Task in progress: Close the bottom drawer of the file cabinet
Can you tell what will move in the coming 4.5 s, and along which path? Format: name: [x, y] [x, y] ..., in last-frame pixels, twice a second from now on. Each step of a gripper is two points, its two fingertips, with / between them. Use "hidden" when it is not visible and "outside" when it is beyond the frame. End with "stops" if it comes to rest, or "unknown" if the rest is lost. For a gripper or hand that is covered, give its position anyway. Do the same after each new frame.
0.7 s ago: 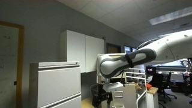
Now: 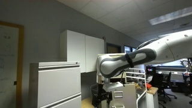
beige file cabinet drawer: [118, 96] [118, 96] [118, 96] [118, 96] [117, 96] [116, 94] [114, 93] [114, 91] stops
gripper: [108, 107]/outside [109, 105]/outside [109, 107]/outside [108, 104]/[108, 104] [104, 99]/[104, 99] [108, 95]/[108, 95] [108, 91]/[108, 91] [108, 89]/[108, 89] [109, 86]/[109, 86] [110, 83]/[110, 83]

